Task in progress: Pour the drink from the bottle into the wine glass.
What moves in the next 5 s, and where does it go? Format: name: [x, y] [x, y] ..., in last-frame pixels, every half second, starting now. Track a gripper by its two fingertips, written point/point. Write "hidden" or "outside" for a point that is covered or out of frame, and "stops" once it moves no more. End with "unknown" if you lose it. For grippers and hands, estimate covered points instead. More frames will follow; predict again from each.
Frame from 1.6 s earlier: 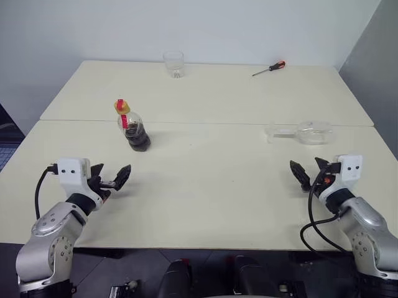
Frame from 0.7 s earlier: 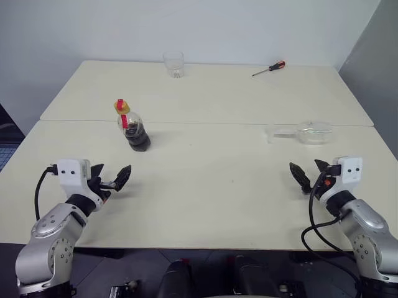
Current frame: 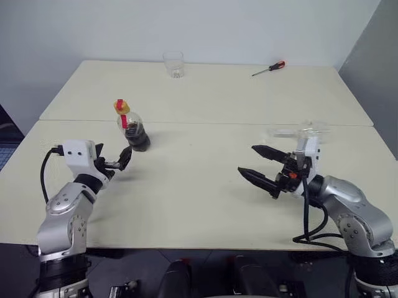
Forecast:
plastic bottle with dark drink: [133, 129] [133, 129] [133, 129] [134, 128] [135, 127] [151, 131] [178, 139] [189, 146] [195, 150] [196, 151] [198, 162]
yellow bottle cap with red tape: [122, 107] [122, 107] [122, 107] [123, 105] [124, 103] [143, 106] [175, 111] [187, 119] [194, 121] [195, 121] [195, 130]
left gripper: [131, 145]/[103, 143] [140, 137]/[113, 135] [148, 128]/[122, 127] [151, 120]/[125, 120] [148, 119]/[127, 119] [166, 125]/[149, 122] [196, 137]/[184, 127] [207, 146]/[196, 136] [212, 150]/[204, 140] [213, 152]/[205, 142] [216, 165]/[210, 153]
right gripper: [238, 168]/[251, 147] [230, 164]/[244, 142] [223, 160]/[236, 137] [220, 156]/[234, 135] [220, 153]/[235, 132] [208, 136]/[223, 114] [187, 109]/[203, 88] [177, 128]/[190, 105] [172, 123]/[184, 106] [176, 120]/[181, 112] [176, 133]/[177, 122]

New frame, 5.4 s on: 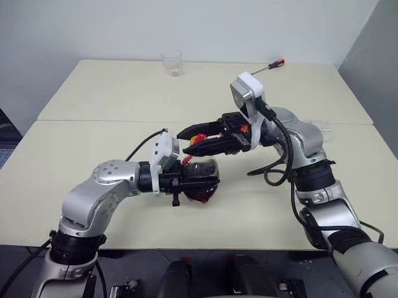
plastic bottle with dark drink: [201, 176] [201, 176] [195, 165] [189, 155] [187, 150] [187, 150] [188, 151] [193, 172] [193, 175] [186, 160] [183, 147]
yellow bottle cap with red tape: [198, 142] [199, 142] [190, 132] [182, 123] [180, 119] [182, 119] [184, 119] [191, 137] [190, 140] [181, 128] [178, 114]
left gripper: [220, 181]/[215, 167] [221, 181]/[216, 167] [213, 168]/[206, 155] [206, 154]/[196, 143] [204, 148]/[193, 138] [205, 148]/[193, 138] [206, 150]/[195, 139] [214, 174]/[207, 160] [212, 178]/[206, 163] [205, 160]/[195, 148] [200, 143]/[188, 133]
right gripper: [182, 151]/[177, 137] [182, 151]/[176, 137] [180, 139]/[182, 121] [178, 127]/[189, 105] [170, 120]/[188, 99] [159, 121]/[174, 102] [165, 117]/[172, 109] [176, 142]/[174, 129] [180, 160]/[170, 137] [186, 123]/[194, 98] [169, 122]/[189, 98]

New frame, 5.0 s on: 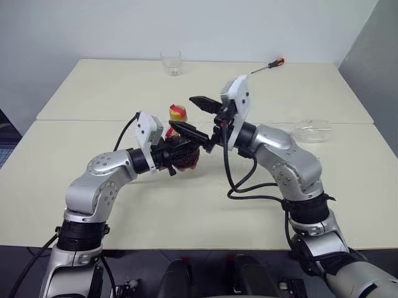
right gripper: [169, 122]/[189, 98] [165, 114]/[187, 94] [172, 116]/[192, 94] [211, 116]/[229, 96] [165, 115]/[183, 91] [169, 114]/[187, 91] [181, 114]/[198, 91] [202, 115]/[219, 94] [178, 112]/[196, 90] [177, 113]/[195, 90] [196, 116]/[213, 94]

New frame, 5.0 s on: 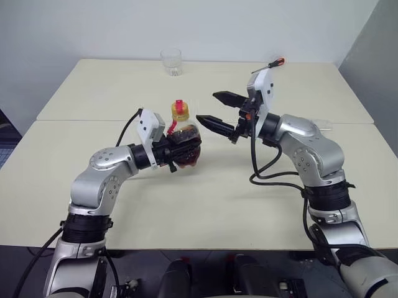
plastic bottle with dark drink: [185, 143] [184, 142] [185, 142] [185, 142] [186, 143] [188, 145] [192, 153] [196, 160] [193, 160] [192, 158] [195, 156]
yellow bottle cap with red tape: [180, 110] [180, 109] [180, 109] [180, 109] [182, 110] [185, 112] [187, 106] [189, 98] [214, 94] [258, 139] [279, 161]
left gripper: [201, 140]/[190, 130] [201, 139]/[189, 129] [201, 139]/[190, 129] [202, 140]/[190, 129] [203, 142]/[192, 131] [205, 145]/[194, 133] [211, 154]/[201, 142] [214, 163]/[206, 150] [211, 162]/[204, 149] [210, 161]/[203, 148] [213, 159]/[205, 146]
right gripper: [196, 116]/[213, 94] [176, 117]/[192, 94] [164, 122]/[183, 99] [160, 114]/[177, 94] [164, 111]/[175, 96] [169, 110]/[173, 102] [173, 109]/[173, 97] [175, 104]/[172, 91] [200, 97]/[200, 86] [244, 136]/[252, 130] [266, 154]/[279, 152]

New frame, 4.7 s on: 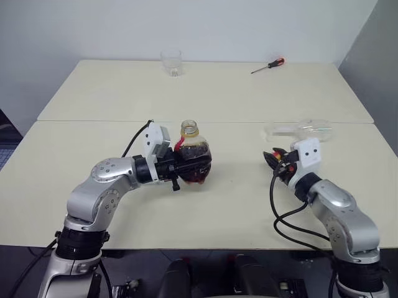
plastic bottle with dark drink: [193, 156] [195, 156] [194, 154] [179, 141] [151, 124] [129, 126] [108, 127] stops
yellow bottle cap with red tape: [276, 156] [281, 164] [283, 169] [282, 168] hidden hidden hidden hidden hidden hidden hidden
left gripper: [211, 158]/[204, 146] [214, 159]/[206, 146] [213, 156]/[204, 144] [197, 140]/[185, 130] [165, 120]/[148, 115] [141, 120]/[121, 117] [116, 120]/[95, 120] [118, 126]/[94, 126] [121, 135]/[94, 133] [124, 141]/[95, 138] [162, 152]/[138, 141]
right gripper: [263, 151]/[273, 148] [268, 156]/[283, 154] [273, 157]/[294, 156] [246, 156]/[267, 145] [189, 152]/[201, 130] [171, 148]/[186, 125] [154, 143]/[171, 120] [154, 143]/[171, 120] [155, 143]/[172, 121] [156, 146]/[174, 124] [187, 149]/[205, 130]

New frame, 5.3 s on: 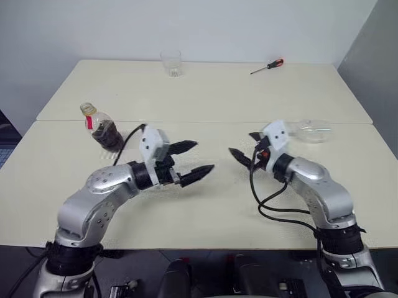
plastic bottle with dark drink: [104, 130] [104, 130] [104, 130] [104, 130] [104, 130] [104, 130] [104, 130] [96, 132] [101, 130] stops
clear wine glass: [303, 131] [303, 131] [303, 131] [303, 131] [303, 131] [303, 131] [302, 130] [277, 94] [215, 68] [203, 102] [197, 125]
left gripper: [215, 165]/[198, 143] [226, 172]/[215, 147] [232, 167]/[222, 141] [239, 165]/[229, 137] [241, 165]/[231, 137] [241, 165]/[231, 137] [241, 165]/[232, 137] [224, 166]/[214, 138] [183, 144]/[164, 122] [178, 151]/[154, 131] [174, 152]/[149, 133]
right gripper: [229, 148]/[249, 133] [262, 132]/[285, 131] [277, 124]/[294, 132] [280, 123]/[290, 137] [282, 121]/[287, 138] [281, 121]/[284, 138] [284, 127]/[285, 132] [255, 108]/[260, 108] [198, 92]/[205, 91] [195, 120]/[201, 119] [193, 140]/[203, 138]

